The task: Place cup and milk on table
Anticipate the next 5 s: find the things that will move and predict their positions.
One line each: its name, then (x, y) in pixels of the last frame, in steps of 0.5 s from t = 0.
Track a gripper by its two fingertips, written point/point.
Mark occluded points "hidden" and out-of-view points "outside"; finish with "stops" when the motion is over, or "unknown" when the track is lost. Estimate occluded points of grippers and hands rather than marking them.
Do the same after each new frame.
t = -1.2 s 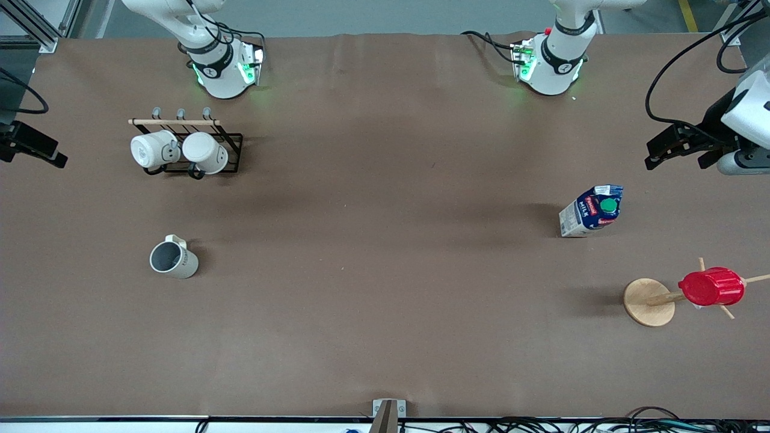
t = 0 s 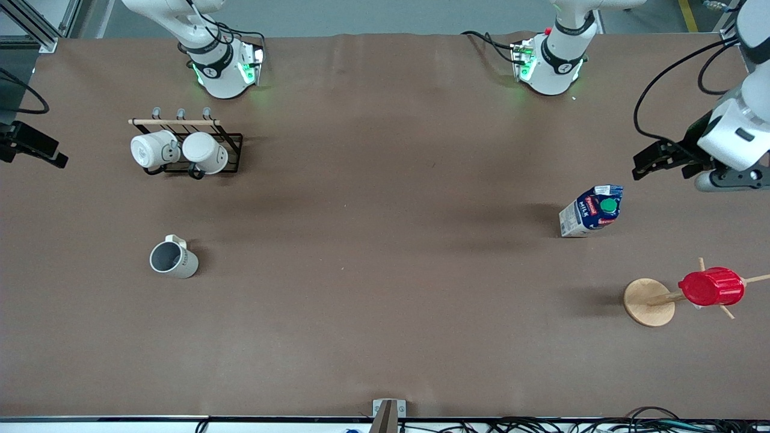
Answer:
grey mug: (173, 257) (173, 257) (173, 257) (173, 257) (173, 257) (177, 255) (204, 250) (261, 241) (317, 233) (362, 228) (384, 225)
blue and white milk carton: (591, 212) (591, 212) (591, 212) (591, 212) (591, 212) (591, 212) (592, 212) (595, 214) (593, 219) (571, 229) (524, 226)
robot's left gripper: (636, 176)/(682, 175) (615, 197)/(656, 194) (596, 213)/(633, 211) (588, 215)/(623, 213) (589, 212)/(624, 210) (592, 212)/(623, 210) (591, 210)/(620, 208) (597, 210)/(615, 209) (607, 217)/(623, 216) (576, 220)/(593, 221) (531, 217)/(548, 218)
robot's right gripper: (16, 158)/(64, 163) (74, 219)/(117, 220) (122, 251)/(158, 247) (135, 259)/(169, 253) (143, 261)/(172, 256) (159, 259)/(163, 259) (168, 254)/(170, 254) (235, 247)/(237, 247) (302, 233)/(304, 233) (352, 226)/(354, 226) (372, 219)/(374, 220)

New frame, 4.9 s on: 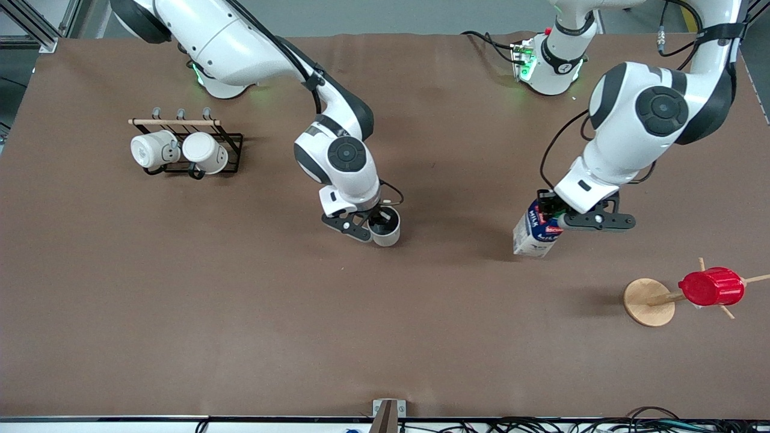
blue and white milk carton: (538, 229) (480, 219) (453, 212) (435, 209) (429, 213) stops
robot's left gripper: (544, 218)/(561, 219) (485, 207)/(501, 208) (454, 209)/(469, 210) (433, 205)/(448, 206) (425, 208)/(440, 210) (422, 208)/(438, 209) (424, 213)/(439, 214) (419, 213)/(441, 214) (435, 208)/(476, 205) (550, 199)/(595, 198) (638, 172)/(686, 174)
robot's right gripper: (371, 221)/(372, 222) (368, 218)/(380, 223) (324, 219)/(355, 234) (174, 209)/(214, 230) (59, 165)/(106, 181) (1, 139)/(52, 151) outside/(26, 151) outside/(29, 152) outside/(33, 152) stops

